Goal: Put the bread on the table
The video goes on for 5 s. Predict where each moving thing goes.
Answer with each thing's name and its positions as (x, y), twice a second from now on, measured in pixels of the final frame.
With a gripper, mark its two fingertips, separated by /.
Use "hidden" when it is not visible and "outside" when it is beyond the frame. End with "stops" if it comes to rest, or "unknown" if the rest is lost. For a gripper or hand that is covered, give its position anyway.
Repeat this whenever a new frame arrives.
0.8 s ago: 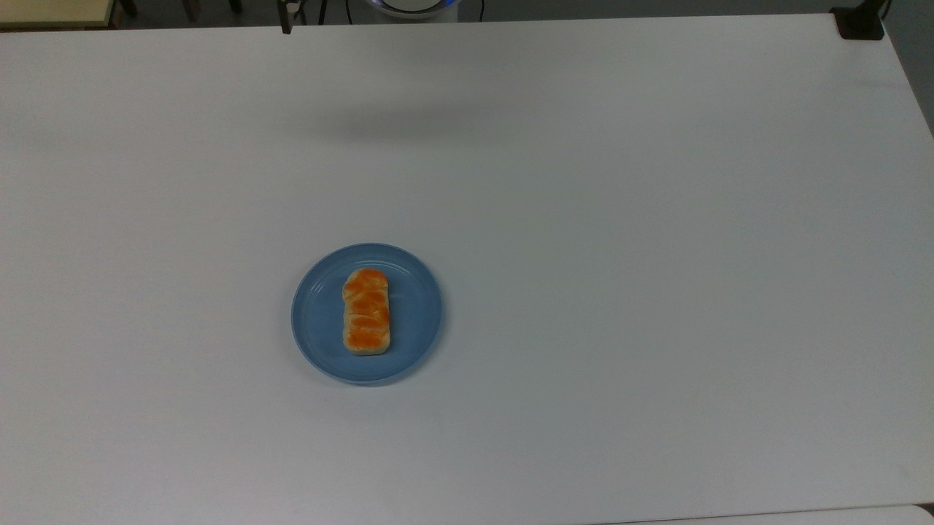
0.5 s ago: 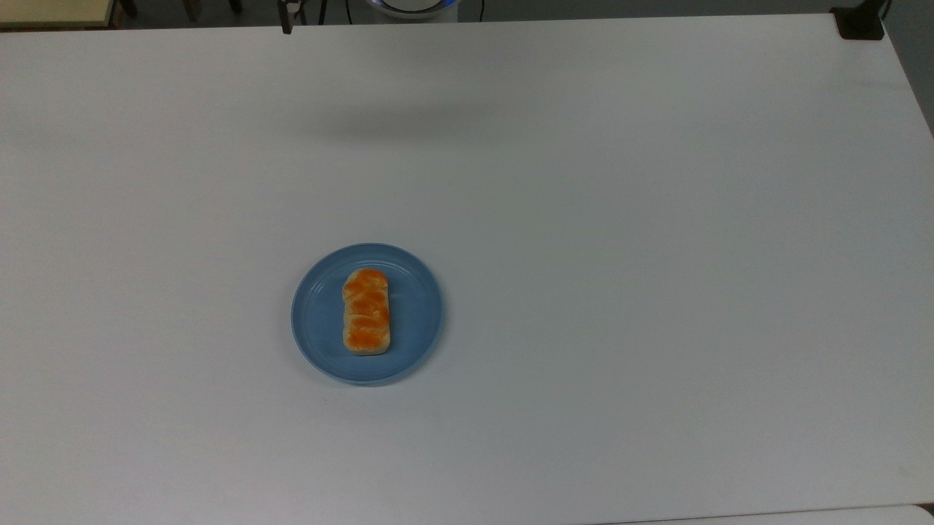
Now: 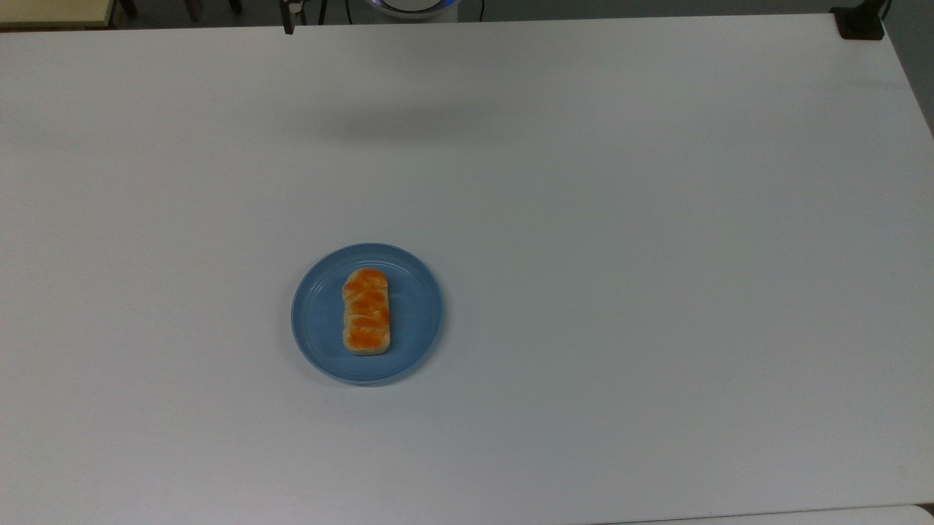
golden bread roll: (366, 311) (366, 311) (366, 311) (366, 311) (366, 311) (366, 311) (367, 311) (373, 315) (368, 311) (353, 186) (370, 117)
black robot gripper: (196, 20)/(289, 32) (201, 25)/(295, 36) (210, 33)/(303, 42) (234, 66)/(323, 74) (271, 155)/(354, 161) (315, 248)/(390, 256) (340, 283)/(406, 292) (355, 293)/(394, 299) (360, 289)/(376, 291) (342, 163)/(357, 164) (357, 94)/(371, 93)

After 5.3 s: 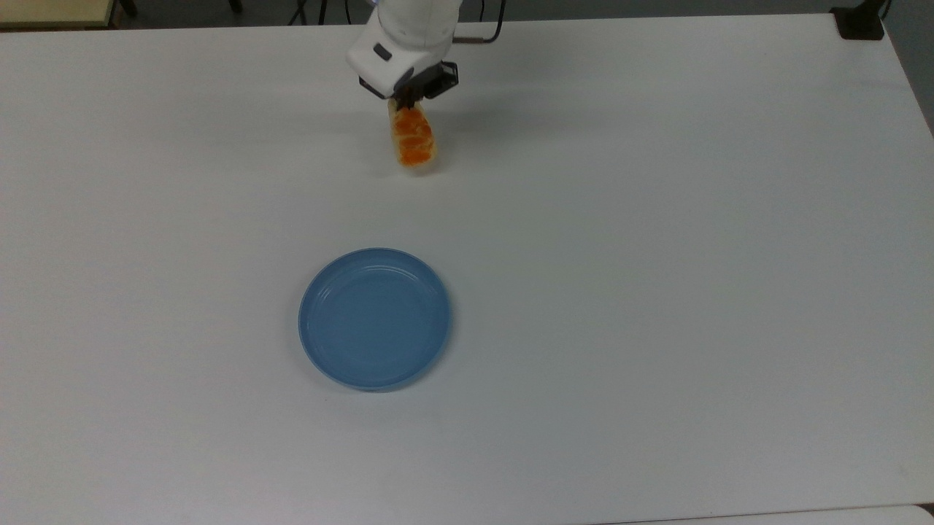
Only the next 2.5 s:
golden bread roll: (412, 131) (414, 148) stops
black robot gripper: (398, 108)/(412, 106) (399, 130)/(419, 129) (375, 114)/(423, 118) (317, 69)/(394, 80) (252, 21)/(342, 38) (226, 9)/(321, 23)

